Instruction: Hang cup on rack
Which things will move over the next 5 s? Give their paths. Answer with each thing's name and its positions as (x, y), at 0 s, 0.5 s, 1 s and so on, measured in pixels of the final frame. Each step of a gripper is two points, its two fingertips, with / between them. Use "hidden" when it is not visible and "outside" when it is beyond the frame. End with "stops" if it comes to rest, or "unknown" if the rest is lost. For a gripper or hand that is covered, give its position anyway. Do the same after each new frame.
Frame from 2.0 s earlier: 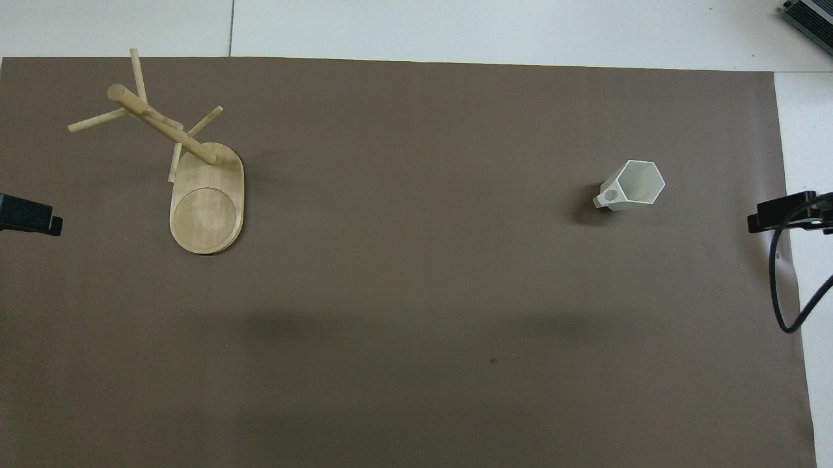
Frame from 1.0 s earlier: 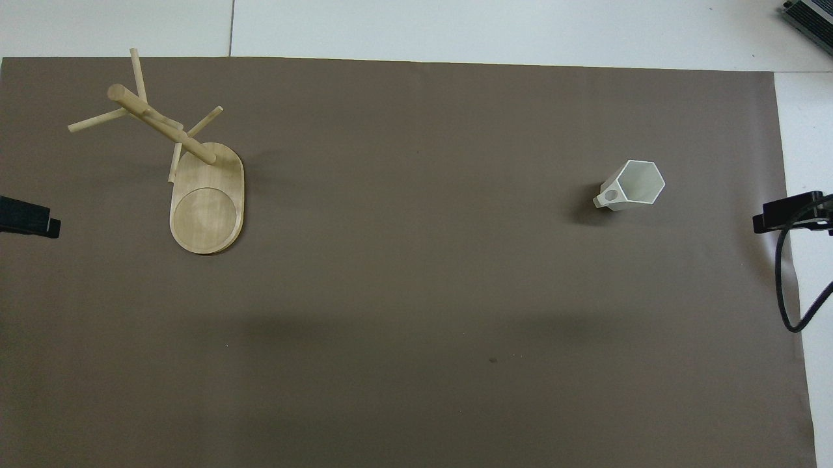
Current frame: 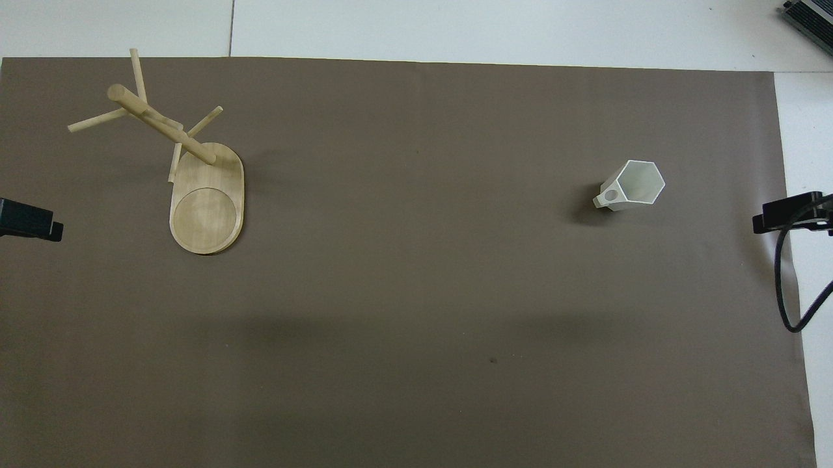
robot's left gripper: (52, 232)/outside (54, 233)/outside (57, 233)/outside (59, 234)/outside (69, 239)/outside (68, 240)/outside (67, 238)/outside stops
robot's right gripper: (829, 227)/(759, 225) (830, 227)/(760, 225) (811, 212)/(743, 211) (771, 207)/(710, 206) (720, 194)/(667, 194) (701, 184)/(651, 184) (682, 176)/(634, 177) (678, 180)/(631, 180) (676, 182)/(629, 182) (665, 184)/(634, 184) (650, 184)/(645, 184)

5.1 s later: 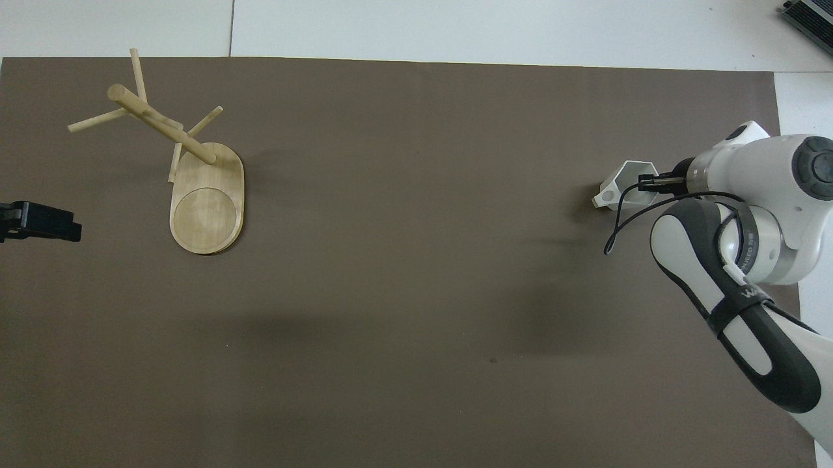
white hexagonal cup: (630, 186) (630, 187) (641, 181) (675, 188) (693, 201) (659, 209) (591, 210) (516, 214) (447, 216) (371, 209) (326, 209)
robot's left gripper: (71, 233)/outside (71, 232)/outside (72, 224)/outside (78, 222)/(7, 232) (85, 219)/(16, 234) (89, 222)/(21, 240) (91, 225)/(24, 244) (115, 210)/(61, 251) (138, 170)/(120, 244) (182, 163)/(181, 240) (246, 166)/(253, 239)
robot's right gripper: (649, 185)/(645, 185) (650, 187)/(645, 187) (662, 181)/(657, 181) (702, 184)/(696, 184) (741, 203)/(735, 203) (694, 207)/(688, 206) (620, 213)/(615, 212) (543, 221)/(538, 218) (482, 227)/(477, 225) (398, 224)/(394, 221) (352, 224)/(348, 220)

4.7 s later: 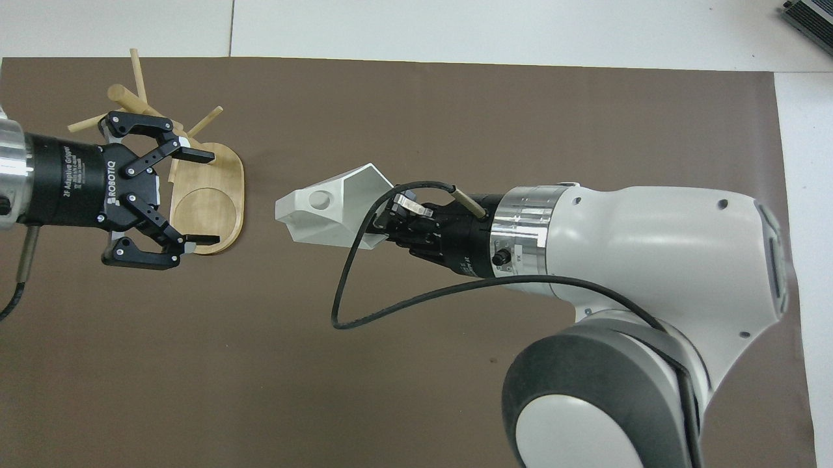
white hexagonal cup: (338, 208) (319, 209) (311, 209) (311, 209) (312, 207) (317, 200) (299, 186) (265, 159) (237, 142) (225, 140) (216, 137)
robot's left gripper: (205, 161)/(208, 237) (259, 167)/(266, 240) (284, 180)/(292, 249) (284, 179)/(293, 248) (292, 189)/(298, 242) (291, 188)/(297, 239) (276, 180)/(287, 230) (249, 168)/(270, 208) (208, 159)/(236, 185) (210, 166)/(239, 181) (199, 164)/(228, 176)
robot's right gripper: (373, 227)/(368, 224) (345, 229)/(341, 225) (344, 230)/(339, 226) (344, 230)/(340, 226) (347, 226)/(342, 222) (351, 231)/(336, 218) (373, 244)/(327, 203) (383, 235)/(337, 196) (458, 208)/(406, 194) (567, 194)/(516, 203) (649, 198)/(594, 210)

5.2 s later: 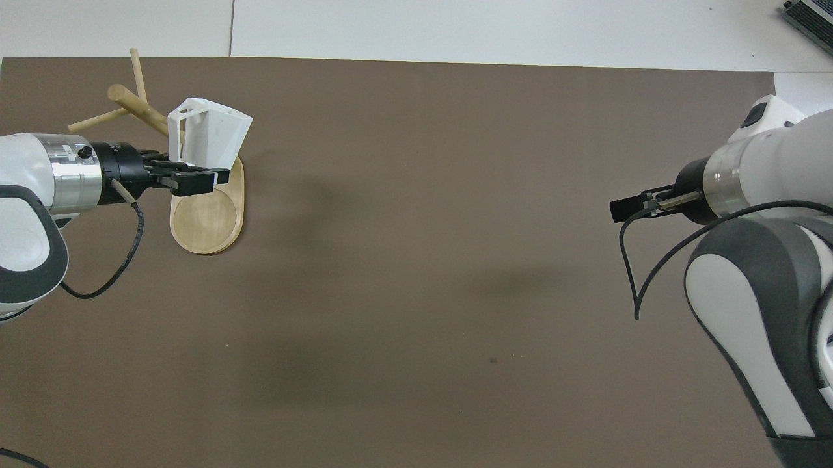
white hexagonal cup: (210, 135) (199, 134) (191, 135) (186, 136) (180, 137) (181, 137) (185, 132) stops
robot's left gripper: (194, 164)/(223, 174) (185, 162)/(214, 171) (178, 163)/(208, 171) (174, 166)/(204, 172) (170, 166)/(199, 170) (171, 167)/(200, 170) (164, 166)/(202, 171) (159, 164)/(200, 172) (133, 167)/(175, 192) (132, 170)/(164, 219) (109, 165)/(117, 231)
robot's right gripper: (671, 198)/(614, 210) (715, 203)/(655, 214) (742, 205)/(679, 208) (781, 207)/(713, 208) (795, 207)/(725, 207) (796, 207)/(727, 207) (794, 207)/(724, 207) (793, 207)/(724, 208) (794, 207)/(724, 208) (796, 207)/(726, 205) (807, 208)/(736, 204)

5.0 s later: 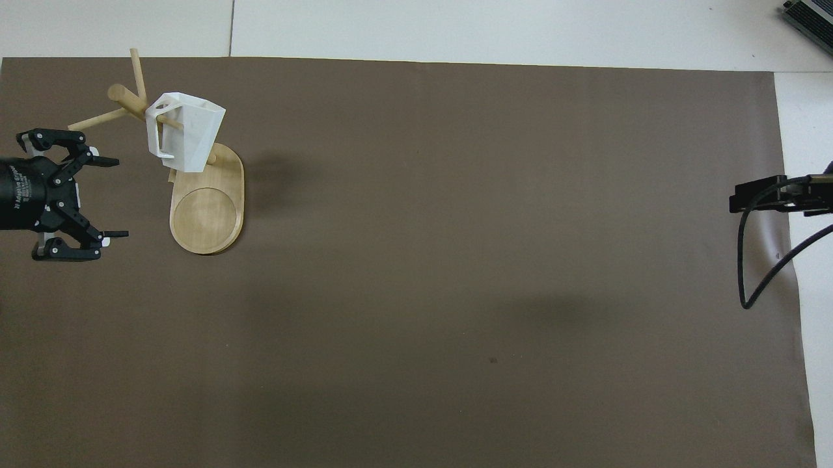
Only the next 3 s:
robot's left gripper: (110, 165)/(120, 231) (95, 162)/(72, 225) (85, 172)/(31, 216) (80, 191)/(7, 203) (52, 208)/outside (56, 210)/outside (44, 210)/outside

